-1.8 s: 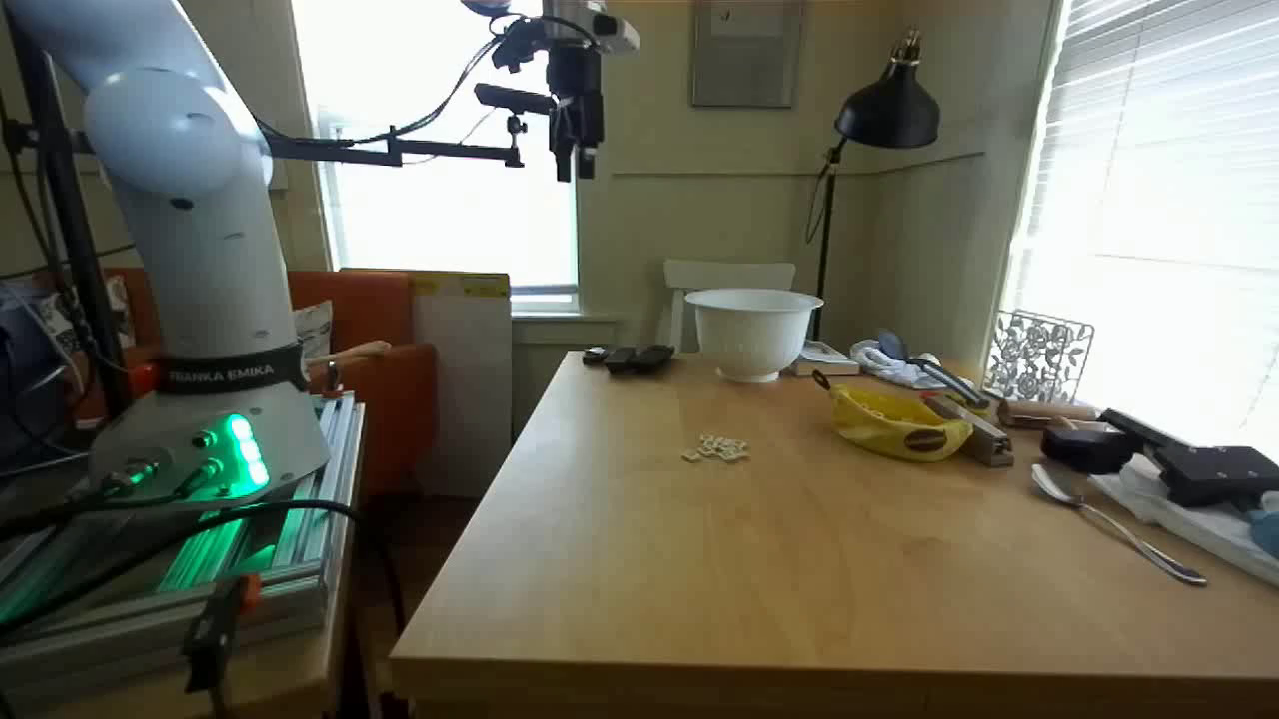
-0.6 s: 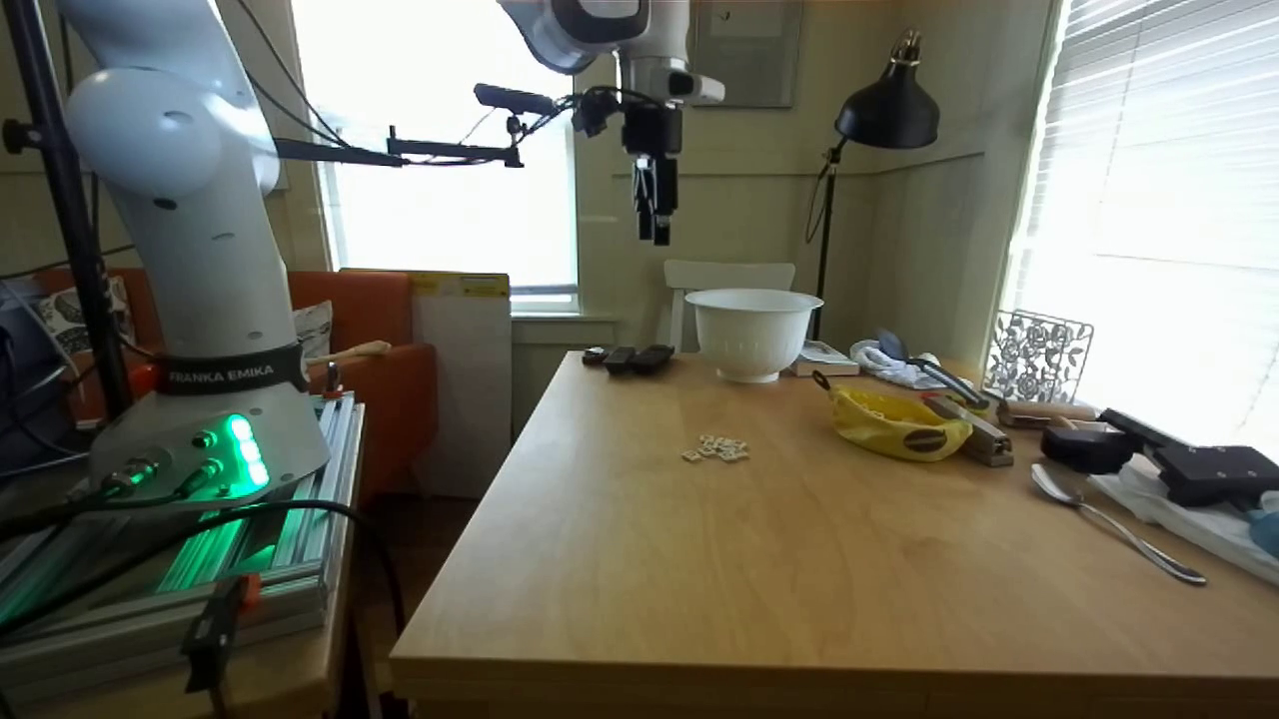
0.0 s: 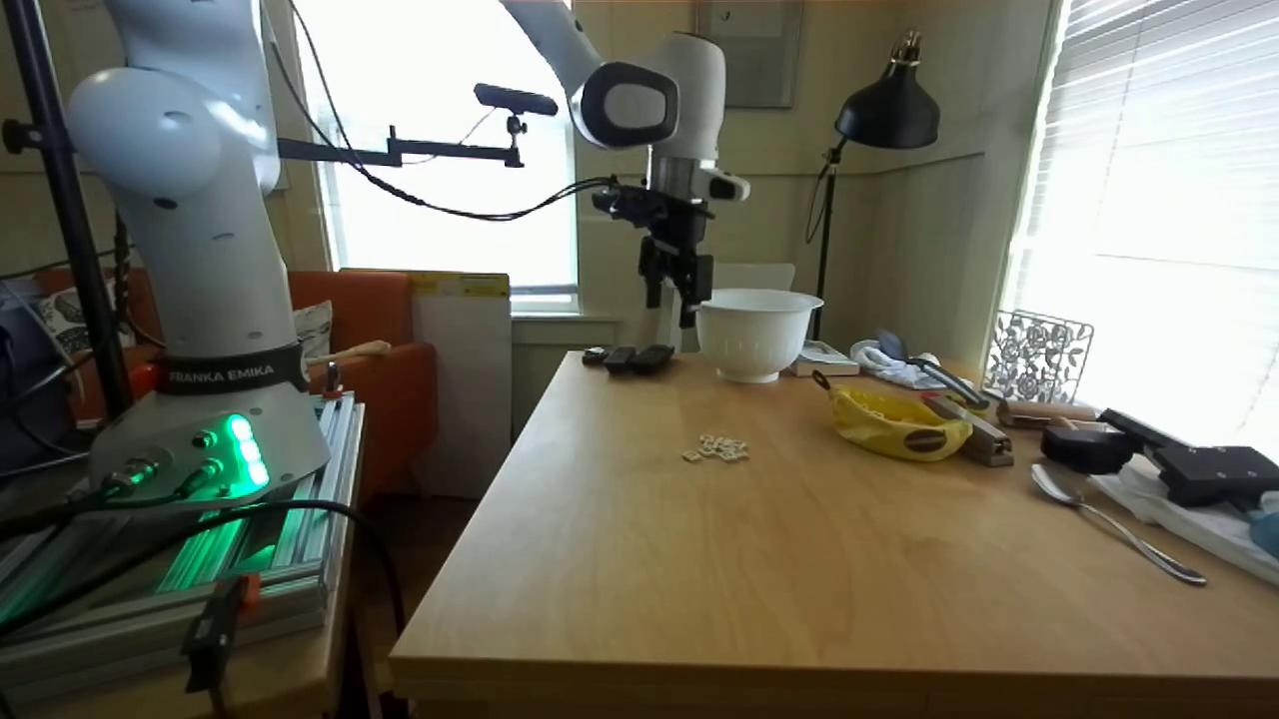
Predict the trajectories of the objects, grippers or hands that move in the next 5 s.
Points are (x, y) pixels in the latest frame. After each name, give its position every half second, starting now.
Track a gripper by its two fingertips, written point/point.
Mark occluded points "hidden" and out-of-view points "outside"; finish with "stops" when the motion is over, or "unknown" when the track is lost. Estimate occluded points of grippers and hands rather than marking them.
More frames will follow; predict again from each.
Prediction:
gripper: (688, 325)/(657, 307) (687, 335)/(656, 316) (715, 354)/(678, 338) (717, 392)/(695, 380) (719, 413)/(718, 412) (726, 434)/(725, 433) (725, 442)/(724, 442) (731, 444)/(730, 444) (743, 446)/(742, 446) stops

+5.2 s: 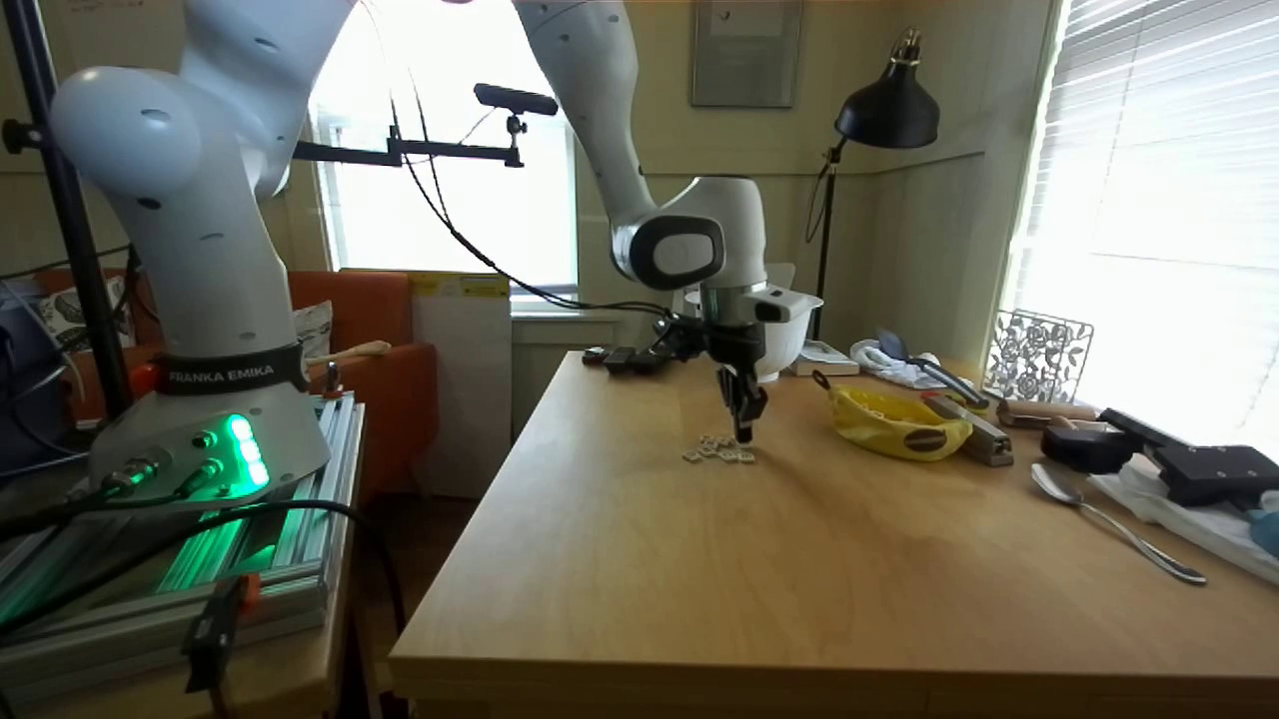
gripper: (744, 440)/(744, 440) (745, 440)/(744, 440) (747, 442)/(746, 441) (747, 442)/(747, 442) (749, 434)/(749, 434) (749, 415)/(749, 414) (734, 402)/(733, 402) (718, 394)/(718, 394) (708, 396)/(707, 395) (705, 400)/(705, 400) (702, 422)/(702, 421)

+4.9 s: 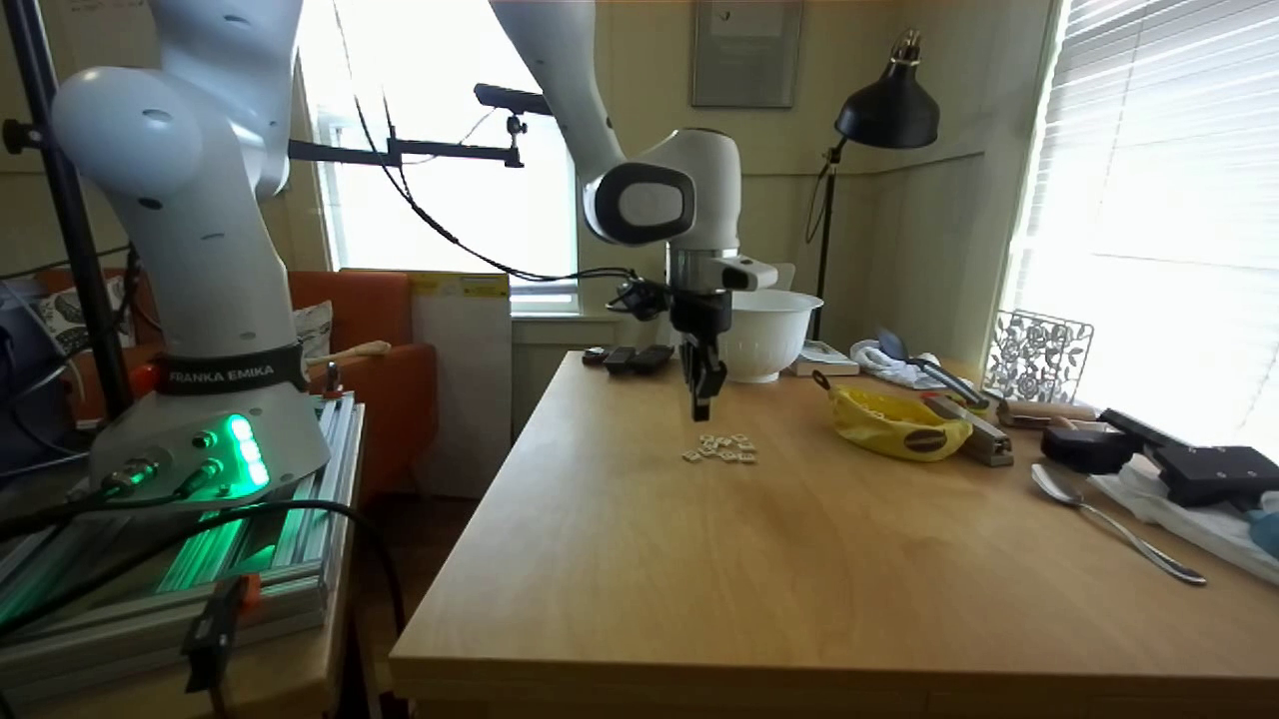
gripper: (702, 418)/(701, 418) (700, 440)/(700, 440) (696, 449)/(696, 449) (687, 455)/(687, 455) (691, 458)/(691, 458) (696, 467)/(696, 467) (698, 470)/(697, 469) (698, 470)/(697, 470) (698, 470)/(698, 470) (701, 468)/(700, 468) (715, 431)/(715, 431)

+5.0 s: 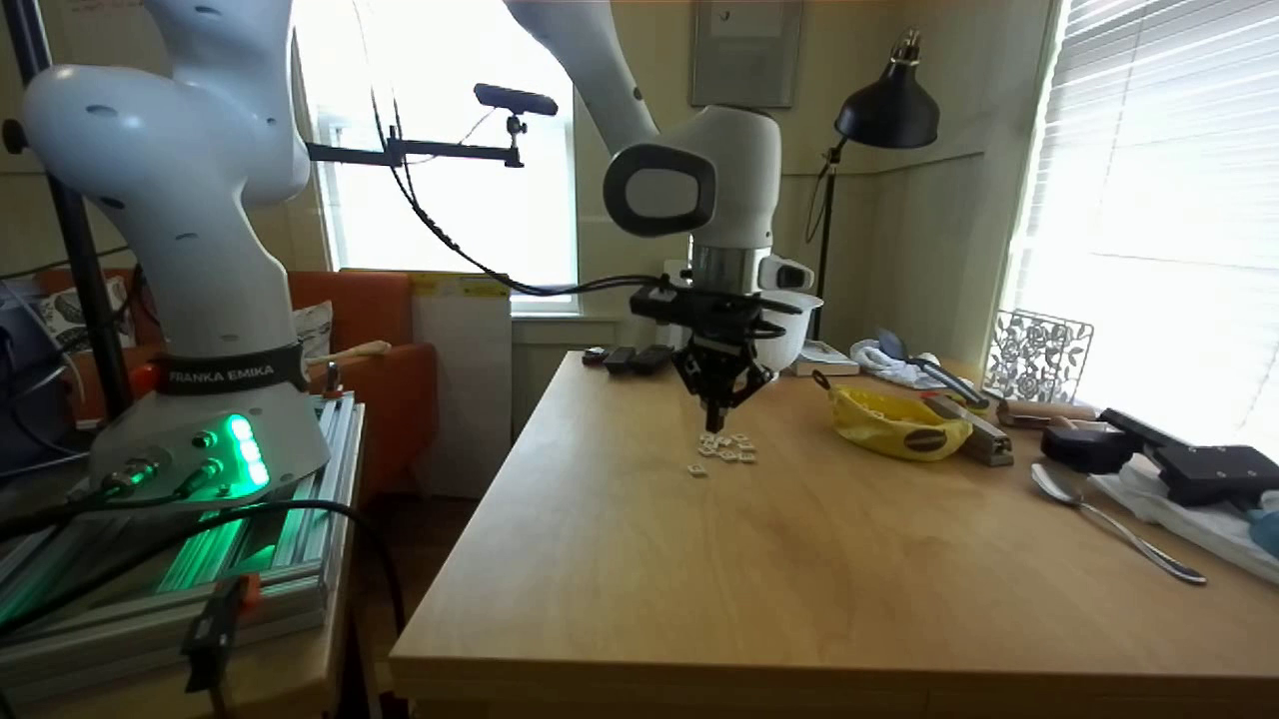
small cream letter tile: (697, 471) (697, 471) (697, 471) (698, 471) (700, 463) (703, 458) (711, 457) (726, 462) (741, 466) stops
gripper: (715, 431)/(715, 431) (704, 435)/(704, 434) (702, 450)/(702, 450) (696, 469)/(696, 468) (701, 463)/(701, 463) (700, 454)/(700, 453) (707, 453)/(706, 452) (729, 454)/(729, 454) (751, 458)/(751, 457) stops

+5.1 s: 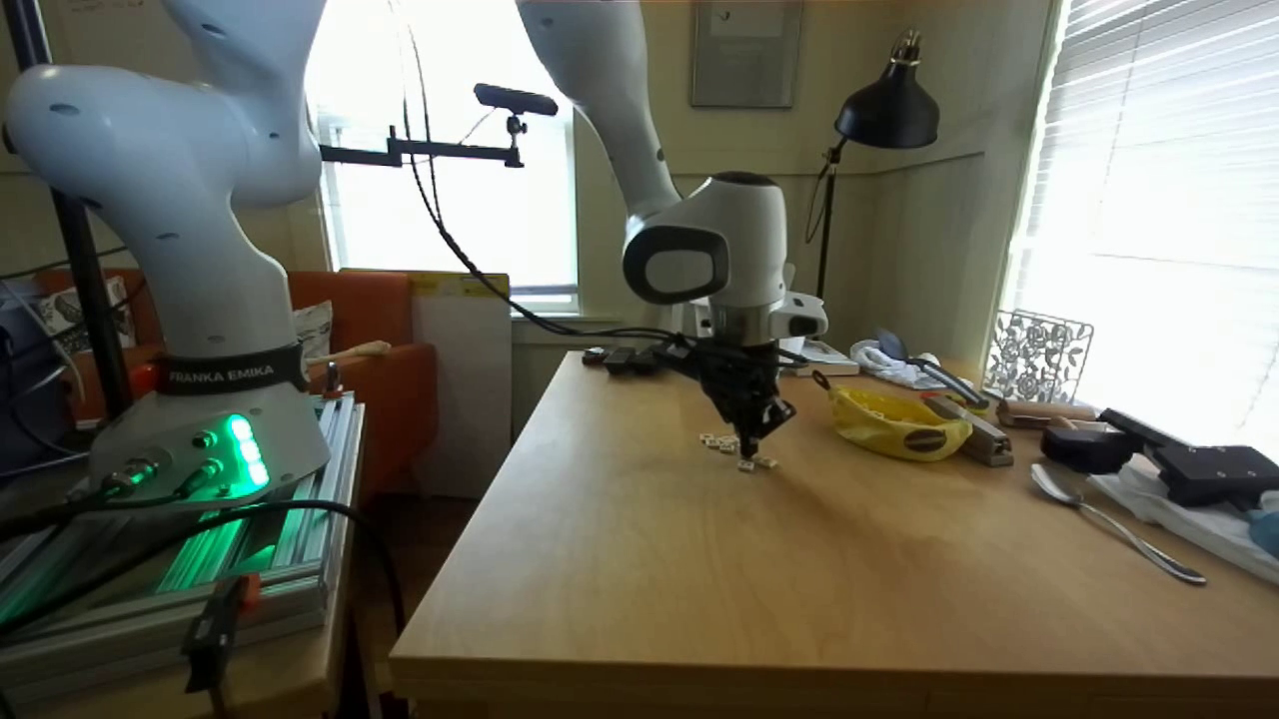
gripper: (749, 454)/(749, 454) (750, 454)/(749, 454) (751, 453)/(751, 453) (752, 453)/(751, 453) (753, 453)/(752, 453) (753, 453)/(752, 452) (751, 450)/(750, 450) (754, 445)/(753, 445) (747, 418)/(746, 418) (721, 422)/(721, 422) (712, 425)/(712, 425)

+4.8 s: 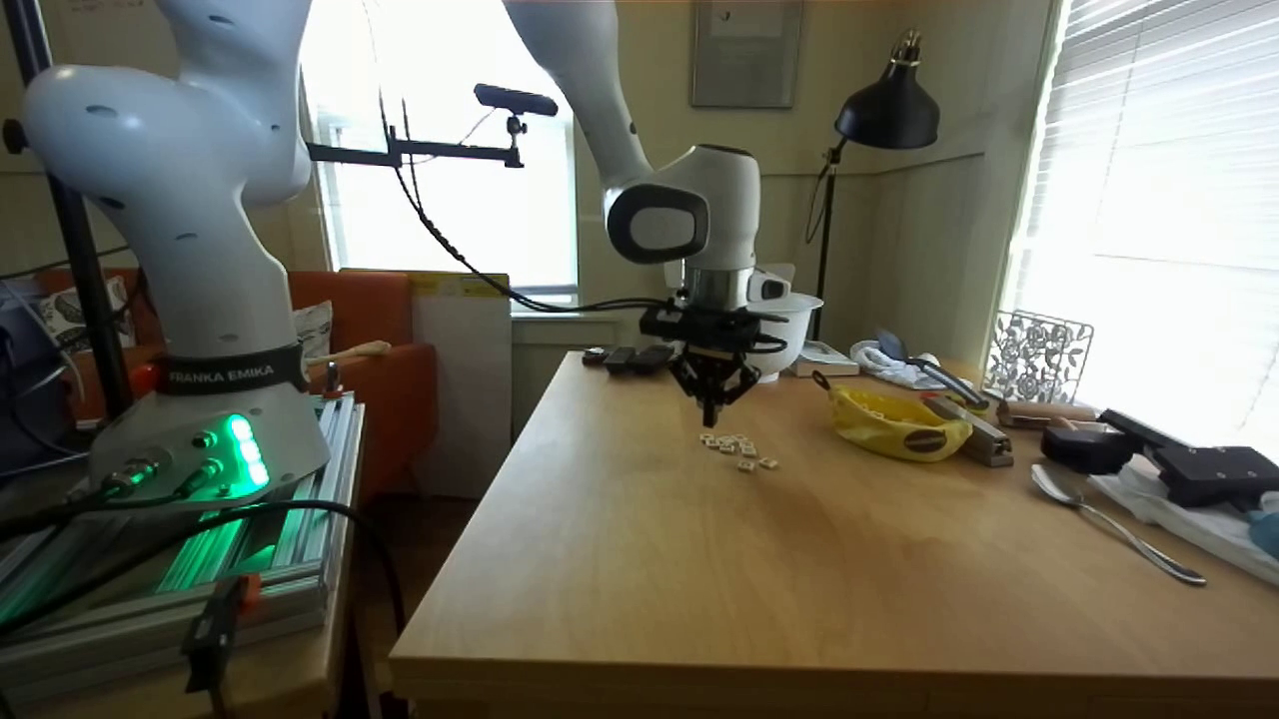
small cream letter tile: (709, 445) (709, 445) (710, 446) (711, 447) (712, 447) (711, 453) (710, 459) (714, 462) (722, 463) (730, 463) (738, 463)
gripper: (711, 424)/(710, 424) (717, 427)/(717, 427) (714, 434)/(713, 434) (712, 440)/(711, 440) (713, 443)/(712, 443) (708, 449)/(708, 448) (710, 457)/(709, 456) (712, 457)/(711, 457) (723, 460)/(722, 460) (730, 460)/(730, 460) (737, 458)/(737, 458)

